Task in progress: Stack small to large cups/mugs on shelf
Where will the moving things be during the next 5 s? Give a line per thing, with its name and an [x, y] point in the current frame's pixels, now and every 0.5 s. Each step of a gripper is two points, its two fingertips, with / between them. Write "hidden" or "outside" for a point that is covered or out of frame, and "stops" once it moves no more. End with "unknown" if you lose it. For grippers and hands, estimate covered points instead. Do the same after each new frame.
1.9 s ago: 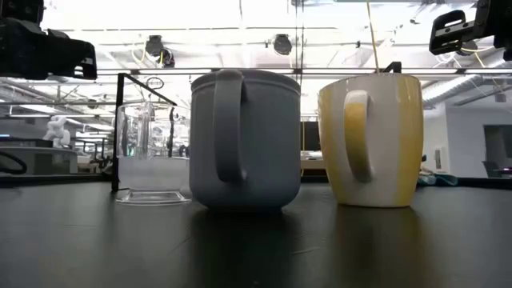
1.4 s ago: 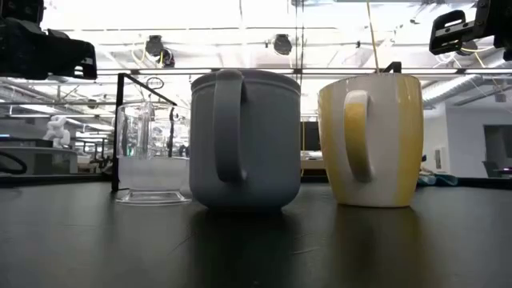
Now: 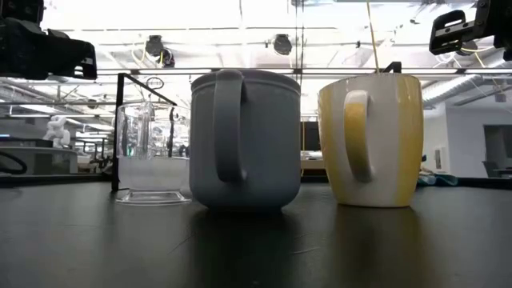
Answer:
right gripper: [475, 30]/[480, 29] [475, 30]/[480, 29] [475, 30]/[480, 29] [473, 25]/[478, 23] [470, 19]/[475, 17] [469, 16]/[474, 14] [445, 15]/[451, 12] [427, 5]/[433, 2] outside [341, 3]/[345, 5] [313, 38]/[317, 38]

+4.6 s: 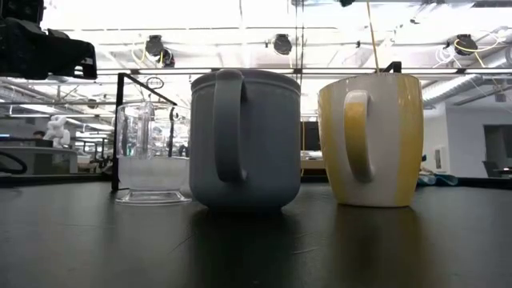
yellow and white striped mug: [370, 138] [370, 138] [370, 138] [370, 138] [370, 138] [370, 138] [370, 138] [375, 138] [382, 138] [378, 140] [349, 115]
right gripper: [341, 3]/[345, 5] [306, 47]/[310, 46] [303, 73]/[307, 71] [325, 73]/[315, 79] [348, 73]/[323, 86] [352, 91]/[328, 101] [359, 112]/[335, 118] [361, 121]/[340, 124] [357, 122]/[342, 125] [346, 122]/[341, 125] [325, 100]/[321, 103]

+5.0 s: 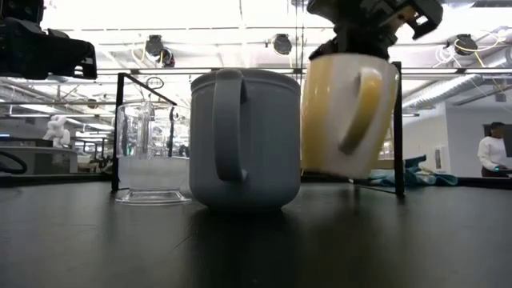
yellow and white striped mug: [349, 115] [349, 63] [351, 22] [355, 0] [359, 1] [346, 5] [325, 14] [291, 18] [284, 45] [280, 60] [271, 77]
right gripper: [325, 100]/[321, 103] [327, 45]/[323, 49] [328, 12]/[325, 16] outside [364, 0]/[361, 0] [352, 0]/[349, 3] [334, 6]/[331, 10] [300, 10]/[298, 14] [296, 38]/[295, 42] [291, 55]/[291, 59] [281, 74]/[280, 77]

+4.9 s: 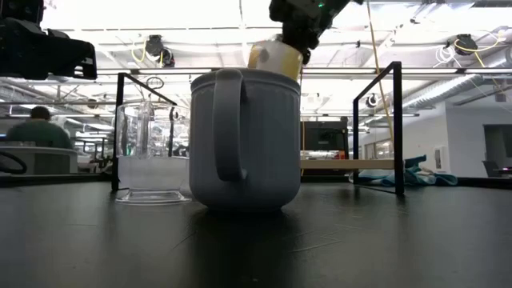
yellow and white striped mug: [273, 73] [263, 96] [262, 106] hidden hidden hidden hidden hidden hidden hidden hidden
right gripper: [283, 70]/[282, 73] [274, 92]/[273, 95] [274, 102]/[273, 105] [272, 104]/[271, 108] [270, 107]/[269, 110] [269, 112]/[268, 115] [270, 117]/[269, 120] stops

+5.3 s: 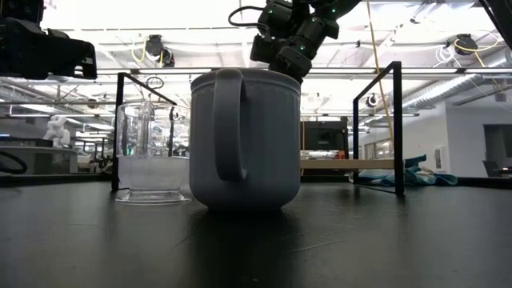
left gripper: [86, 48]/[90, 50] [86, 48]/[90, 50] [86, 48]/[90, 50] [86, 48]/[90, 50] [86, 48]/[90, 50] [86, 48]/[90, 50] [86, 48]/[90, 50] [86, 45]/[90, 48] [86, 31]/[90, 34] [85, 17]/[91, 20] [96, 14]/[102, 18]
right gripper: [268, 117]/[268, 124] [268, 117]/[268, 124] [268, 102]/[269, 111] [281, 62]/[286, 70] [314, 28]/[320, 30] [336, 34]/[341, 36] [344, 40]/[348, 41] [357, 48]/[361, 50] [363, 46]/[367, 48] [369, 44]/[372, 46] [384, 34]/[387, 35]

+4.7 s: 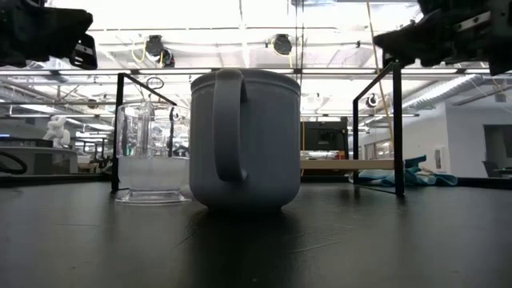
left gripper: [85, 14]/[91, 18] [103, 14]/[109, 18] [138, 0]/[144, 0] [212, 4]/[217, 6] [255, 44]/[257, 31] [264, 81]/[268, 69] [260, 91]/[265, 81] [255, 94]/[260, 84] [251, 96]/[257, 86] stops
right gripper: [374, 40]/[377, 42] [390, 30]/[394, 31] [390, 31]/[394, 32] [390, 31]/[394, 32] [391, 34]/[395, 34] [391, 34]/[395, 34] [400, 20]/[404, 20] [423, 10]/[428, 10] [450, 11]/[455, 11] [454, 13]/[459, 13] [458, 15]/[462, 15]

